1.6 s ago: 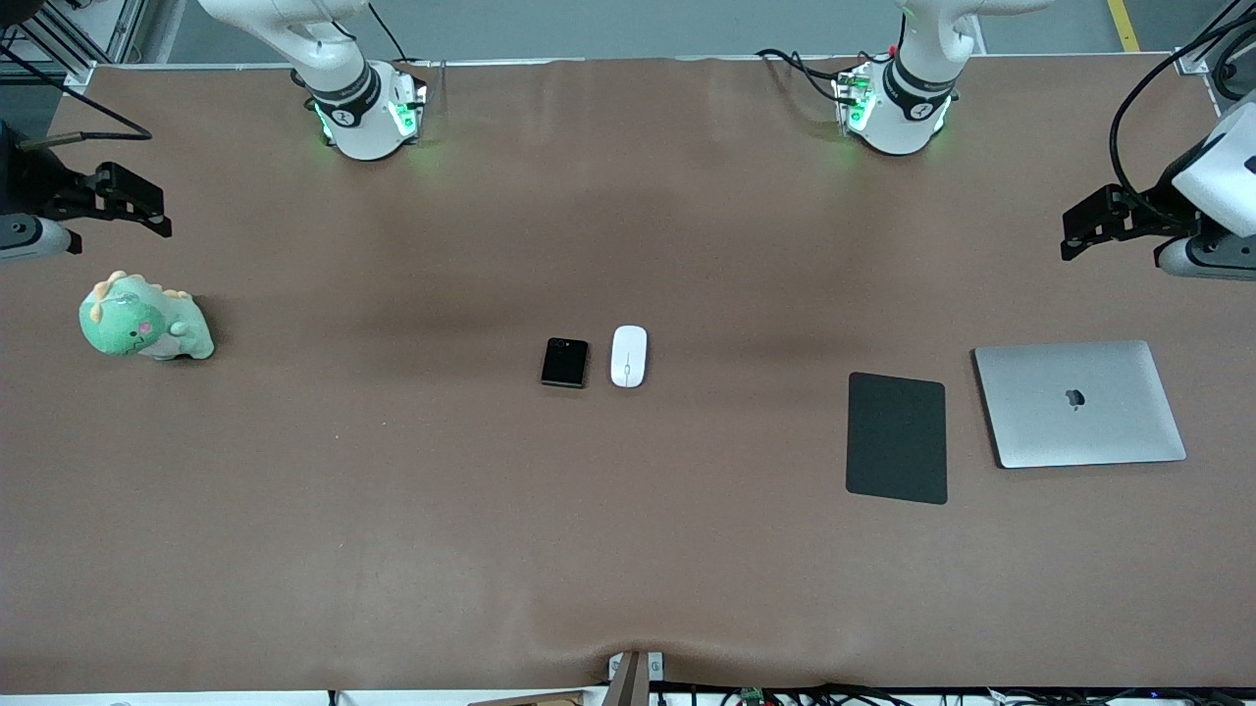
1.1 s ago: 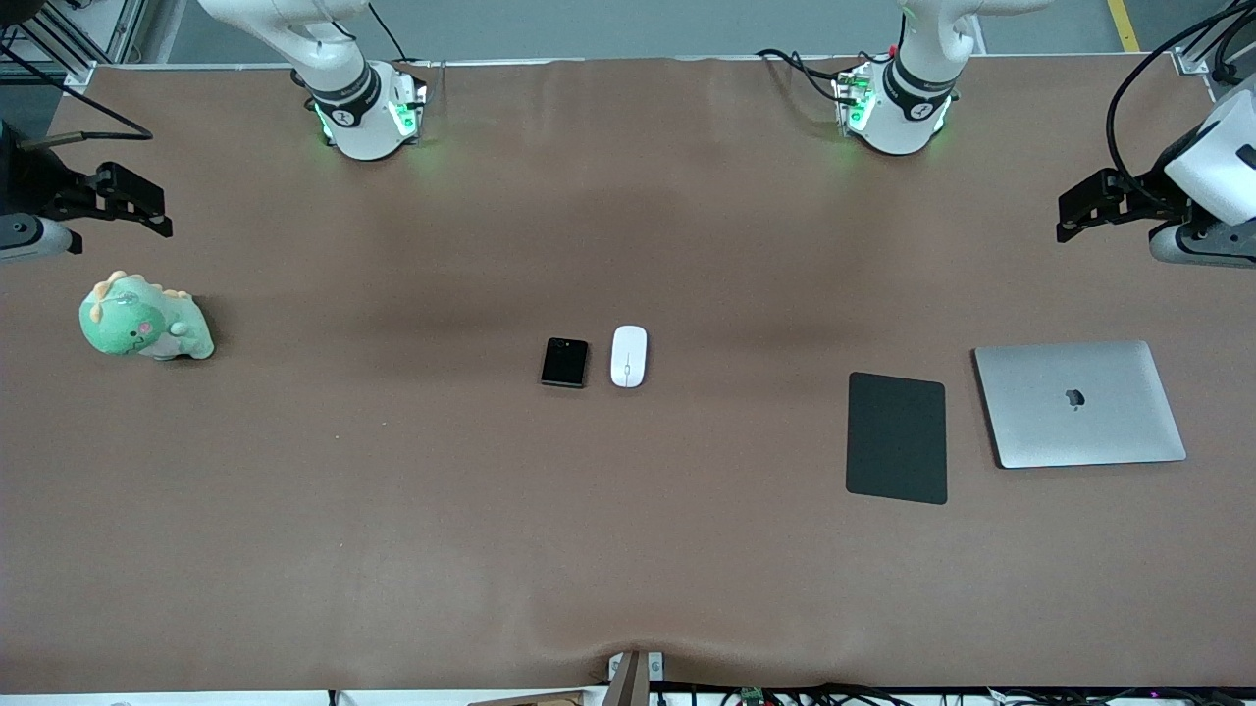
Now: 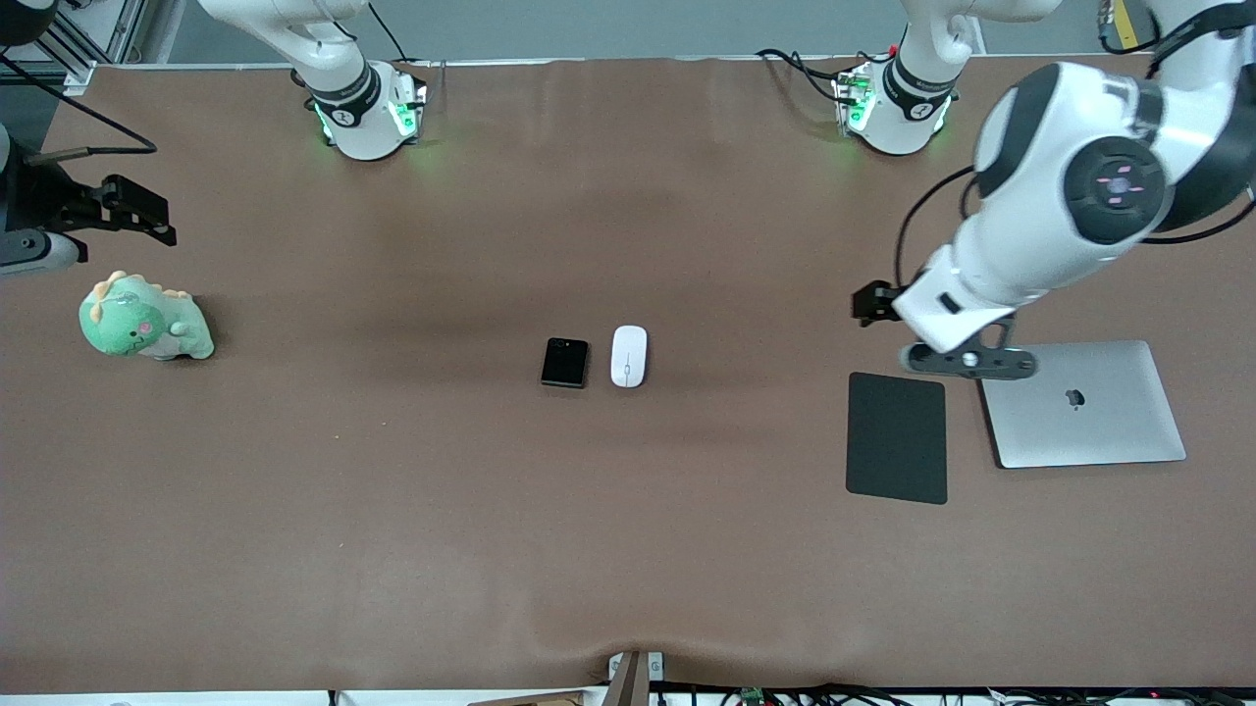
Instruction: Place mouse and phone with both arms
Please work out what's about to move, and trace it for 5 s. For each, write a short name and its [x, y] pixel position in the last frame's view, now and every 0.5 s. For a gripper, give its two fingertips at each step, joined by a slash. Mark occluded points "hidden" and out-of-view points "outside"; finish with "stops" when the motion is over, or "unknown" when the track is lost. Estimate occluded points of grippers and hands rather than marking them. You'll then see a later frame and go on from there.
white computer mouse: [628, 355] [628, 355] [628, 355] [628, 355] hidden hidden hidden [664, 375] [771, 398] [876, 420] [916, 422]
robot's left gripper: [865, 320]/[935, 325] [733, 332]/[797, 338] [635, 345]/[692, 346] [604, 351]/[656, 351] [603, 358]/[652, 359] [609, 360]/[646, 361] [607, 364]/[640, 365] [637, 378]/[675, 375] [746, 414]/[786, 409] [859, 437]/[899, 437] [906, 433]/[943, 435]
robot's right gripper: [91, 254]/[172, 239] [104, 273]/[182, 258] [107, 289]/[183, 275] [122, 301]/[195, 288] [146, 303]/[216, 288] [196, 300]/[261, 282] [252, 312]/[311, 291] [377, 323]/[433, 313] [468, 330]/[520, 327] [507, 342]/[557, 344] [520, 353]/[568, 362]

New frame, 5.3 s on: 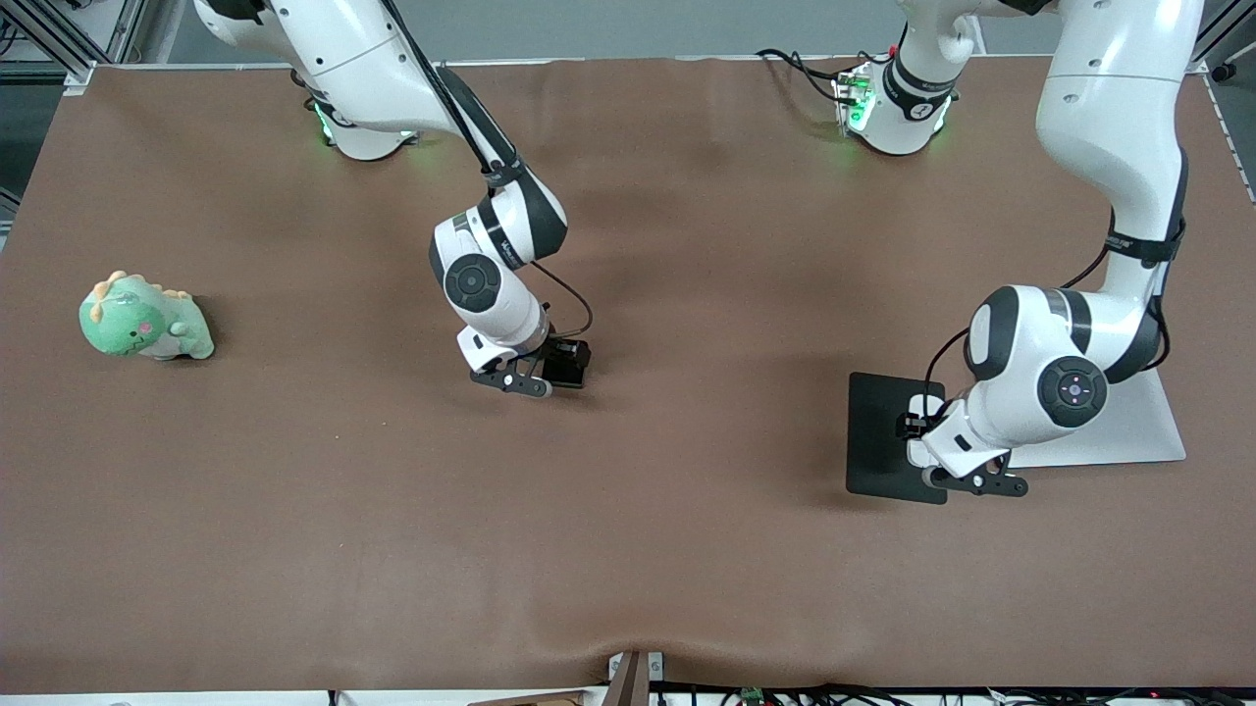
small black phone: [565, 363] [565, 363] [563, 363] [539, 361] [459, 361] [372, 361] [313, 358] [289, 351] [277, 347] [282, 347] [291, 349]
robot's left gripper: [907, 436]/[942, 440] [892, 442]/[925, 446] [883, 439]/[927, 446] [898, 446]/[953, 453] [960, 426]/[1026, 431] [1004, 348]/[1079, 354] [1042, 304]/[1126, 313] [1086, 247]/[1177, 254] [1077, 248]/[1165, 255] [1073, 247]/[1159, 255] [1063, 247]/[1148, 256]
robot's right gripper: [532, 353]/[578, 362] [540, 352]/[587, 361] [543, 355]/[584, 363] [524, 346]/[563, 355] [422, 352]/[463, 359] [344, 360]/[384, 362] [281, 351]/[318, 352] [267, 343]/[303, 344] [262, 340]/[297, 343] [264, 340]/[300, 343] [263, 355]/[309, 355]

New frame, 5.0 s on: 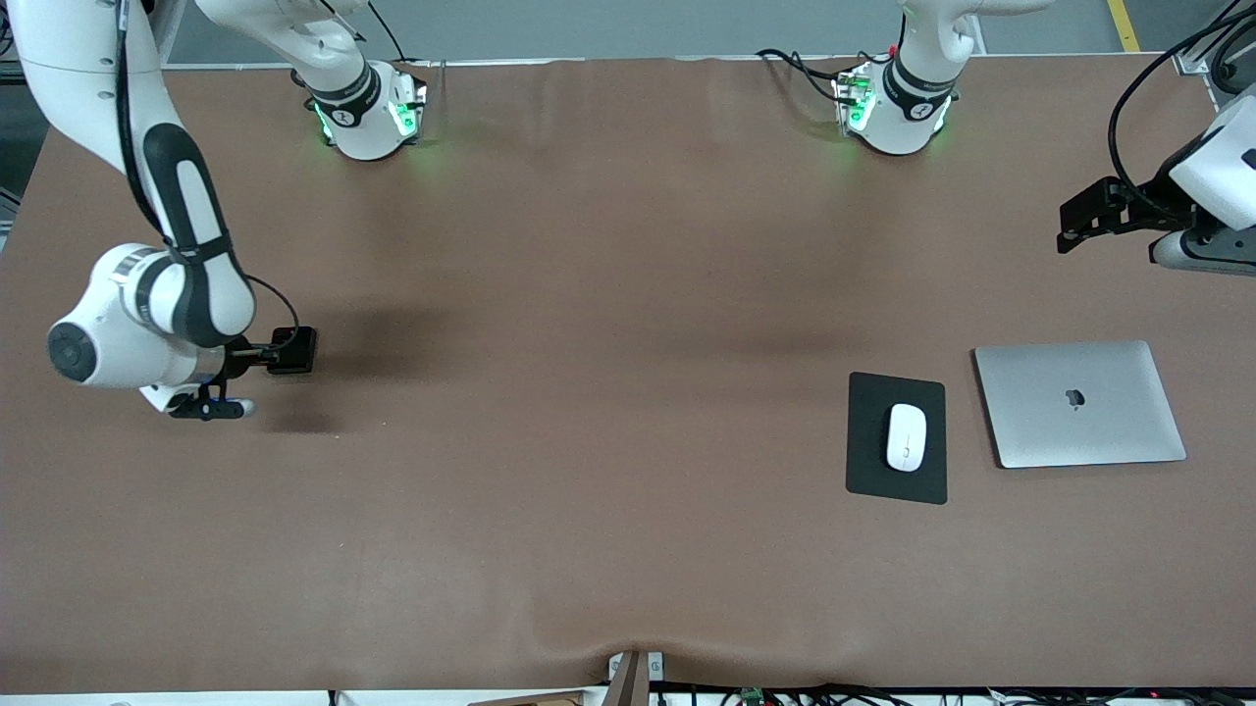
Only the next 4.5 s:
robot's right gripper: [261, 355]/[306, 354] [219, 407]/[268, 406] [144, 463]/[206, 457] [30, 433]/[113, 420] outside/[67, 323] outside/[61, 246] outside/[65, 194] [3, 218]/[91, 203] [15, 225]/[103, 208] [19, 227]/[108, 210]

